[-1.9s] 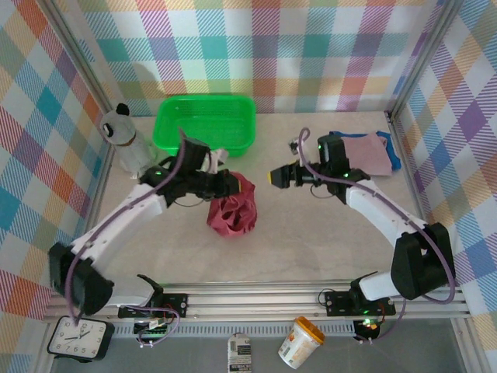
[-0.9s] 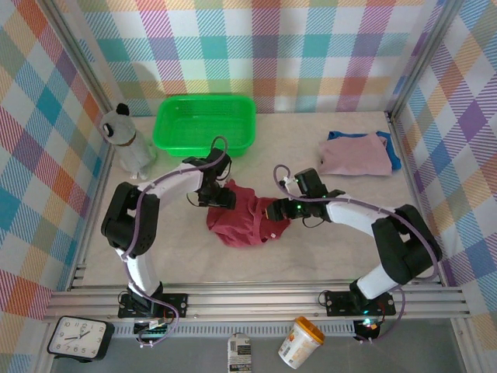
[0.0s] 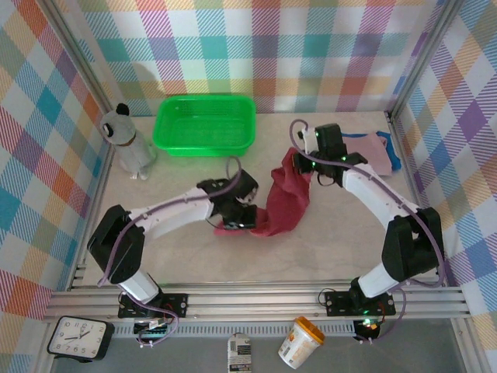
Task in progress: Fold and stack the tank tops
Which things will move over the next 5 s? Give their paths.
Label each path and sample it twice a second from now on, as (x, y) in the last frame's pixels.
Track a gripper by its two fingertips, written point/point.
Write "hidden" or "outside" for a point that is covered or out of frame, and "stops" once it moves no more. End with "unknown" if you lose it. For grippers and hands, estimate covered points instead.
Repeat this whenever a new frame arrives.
red tank top: (277, 204) (277, 205) (277, 207) (277, 208) (276, 208) (276, 204) (268, 208) stops
robot's left gripper: (251, 227)/(252, 226) (274, 230)/(285, 226) (255, 240)/(267, 240) (263, 240)/(273, 242) (263, 241)/(265, 242) (243, 224)/(243, 224) (236, 224)/(236, 224) (231, 222)/(242, 223) (206, 250)/(217, 248) (211, 236)/(221, 233) (208, 233)/(218, 231)
robot's right gripper: (295, 160)/(296, 159) (262, 160)/(268, 158) (289, 188)/(301, 189) (293, 229)/(305, 231) (295, 238)/(298, 238) (294, 217)/(296, 217) (293, 213)/(295, 214) (290, 225)/(297, 224) (282, 254)/(293, 251) stops

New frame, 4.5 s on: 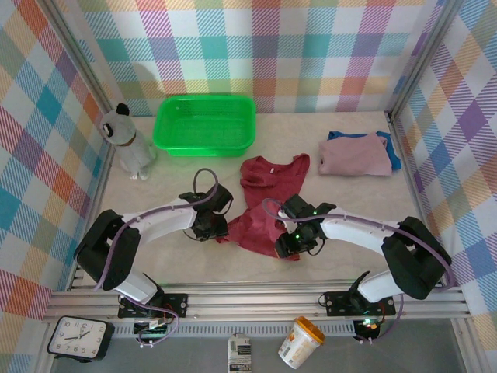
red tank top: (266, 209) (266, 209) (266, 209) (266, 209) (266, 209) (266, 209) (267, 204) (263, 179) (258, 158) (258, 159) (259, 168)
robot's left gripper: (211, 235)/(221, 233) (208, 233)/(218, 231) (207, 241)/(215, 240) (212, 233)/(220, 232) (212, 234)/(220, 233) (216, 232)/(217, 232) (213, 216)/(214, 215) (204, 176)/(205, 176) (171, 109)/(171, 109) (199, 82)/(199, 82) (208, 109)/(208, 109)
robot's right gripper: (280, 254)/(292, 250) (282, 253)/(294, 249) (283, 252)/(295, 249) (283, 252)/(295, 249) (283, 253)/(295, 249) (286, 256)/(298, 253) (292, 256)/(296, 255) (309, 190)/(310, 190) (318, 115)/(319, 114) (332, 92)/(332, 91) (327, 142)/(327, 142)

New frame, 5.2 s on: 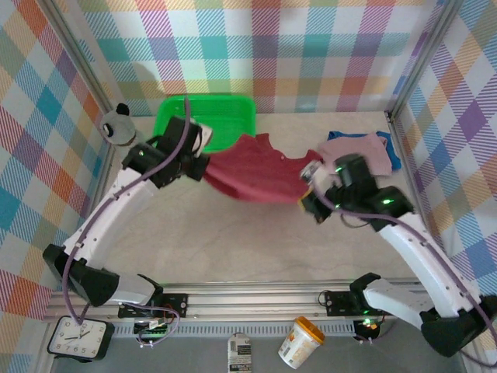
red tank top: (259, 171) (241, 213) (229, 216) (229, 218) (229, 218) (231, 214) stops
robot's left gripper: (196, 160)/(196, 160) (172, 213)/(172, 213) (147, 217)/(154, 216) (164, 225)/(178, 221) (186, 247)/(199, 242) (183, 237)/(195, 234) (183, 218)/(196, 217) (206, 258)/(221, 258) (201, 278)/(213, 279) (208, 277)/(215, 277) (210, 272)/(210, 272)
robot's right gripper: (300, 200)/(301, 200) (259, 269)/(259, 268) (236, 276)/(240, 267) (281, 222)/(294, 217) (281, 209)/(289, 209) (275, 222)/(282, 222) (280, 219)/(290, 220) (305, 202)/(318, 208) (289, 213)/(300, 217) (279, 229)/(290, 232) (276, 228)/(287, 232)

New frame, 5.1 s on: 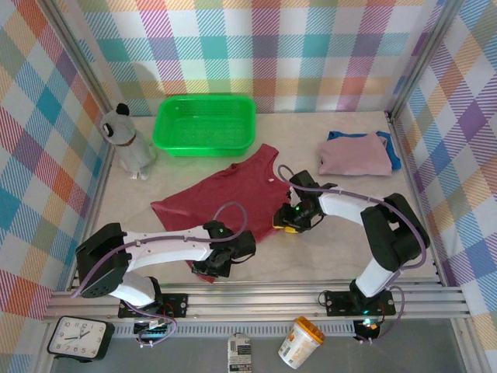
red tank top: (231, 211) (237, 212) (241, 213) stops
robot's left gripper: (209, 270)/(209, 270) (195, 261)/(195, 261) (219, 269)/(219, 269) (211, 252)/(211, 252) (201, 241)/(202, 241) (189, 231)/(199, 235) (211, 234)/(225, 237) (207, 251)/(217, 253) (203, 257)/(216, 259) (206, 241)/(219, 243) (214, 245)/(226, 247)
robot's right gripper: (275, 226)/(285, 229) (282, 224)/(283, 225) (290, 230)/(291, 230) (284, 212)/(285, 212) (281, 208)/(282, 208) (279, 205)/(287, 207) (318, 203)/(328, 208) (314, 195)/(323, 198) (316, 193)/(322, 195) (294, 197)/(302, 200) (268, 217)/(276, 218)

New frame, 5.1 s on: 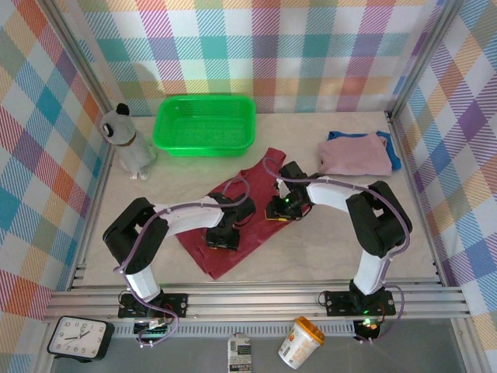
red tank top: (241, 211) (253, 216) (264, 220) (264, 220) (264, 219) (264, 218) (267, 220) (270, 224) (272, 227) stops
robot's left gripper: (217, 247)/(230, 249) (228, 248)/(242, 250) (176, 223)/(189, 218) (181, 222)/(192, 217) (186, 216)/(191, 214) (186, 211)/(186, 211) (198, 215)/(198, 215) (207, 232)/(207, 232) (211, 247)/(211, 246) (210, 241)/(210, 241) (212, 254)/(213, 254)
robot's right gripper: (269, 218)/(277, 219) (286, 226)/(295, 228) (266, 185)/(276, 186) (256, 180)/(266, 180) (260, 181)/(262, 181) (262, 176)/(262, 176) (270, 176)/(271, 176) (275, 184)/(276, 184) (281, 202)/(282, 202) (284, 196)/(284, 196) (287, 205)/(288, 205)

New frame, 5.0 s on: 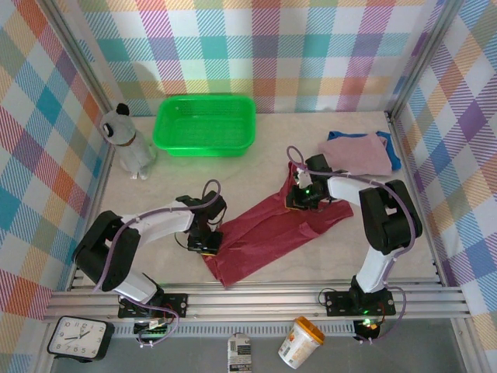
red tank top: (272, 230) (271, 230) (271, 230) (271, 230) (271, 231) (271, 231) (271, 231) (270, 231) (269, 232) (263, 227) (256, 221)
robot's left gripper: (211, 254)/(213, 254) (211, 238)/(223, 239) (216, 229)/(228, 231) (215, 231)/(226, 233) (214, 232)/(226, 235) (214, 233)/(225, 235) (214, 234)/(225, 236) (214, 232)/(225, 235) (216, 231)/(228, 234) (217, 231)/(228, 233) (201, 227)/(213, 228)
robot's right gripper: (287, 205)/(288, 206) (293, 181)/(302, 182) (288, 170)/(298, 171) (287, 168)/(292, 168) (293, 164)/(294, 164) (304, 171)/(304, 171) (307, 181)/(309, 182) (314, 175)/(315, 177) (313, 178)/(316, 181) (292, 199)/(294, 201) (271, 183)/(274, 184)

